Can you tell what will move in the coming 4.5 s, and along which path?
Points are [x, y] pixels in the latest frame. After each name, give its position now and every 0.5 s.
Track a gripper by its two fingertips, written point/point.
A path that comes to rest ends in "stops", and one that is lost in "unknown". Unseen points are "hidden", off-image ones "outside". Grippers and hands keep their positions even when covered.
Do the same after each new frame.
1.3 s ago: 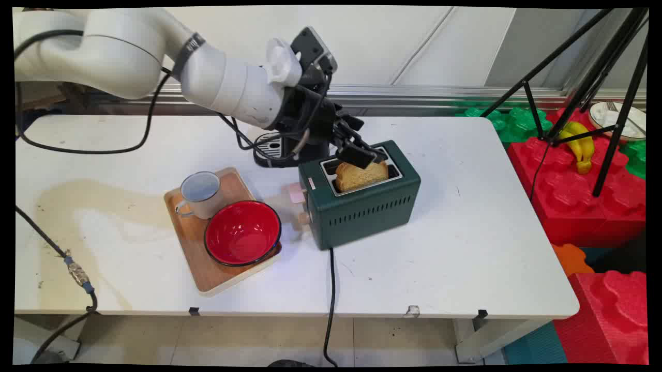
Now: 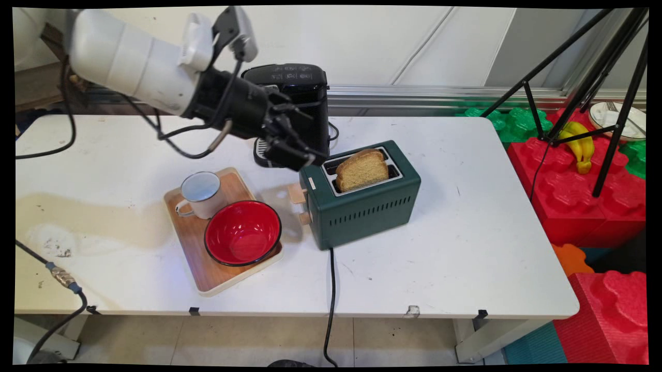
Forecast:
slice of bread: [362, 173] [362, 173] [362, 173] [362, 173] [362, 173] [362, 173] [362, 173] [361, 178] [362, 182] [363, 187]
beige toaster lever: [296, 193] [296, 193] [296, 193] [296, 193] [296, 193] [296, 193] [297, 195] [299, 201] [300, 206] [301, 211]
black robot gripper: [324, 161]/[309, 120] [294, 176]/[286, 136] [282, 186]/[276, 147] [280, 191]/[272, 155] [284, 188]/[281, 168] [288, 185]/[290, 180] [294, 190]/[296, 185] [299, 197]/[301, 192] [300, 202]/[302, 197] [301, 207]/[303, 202]

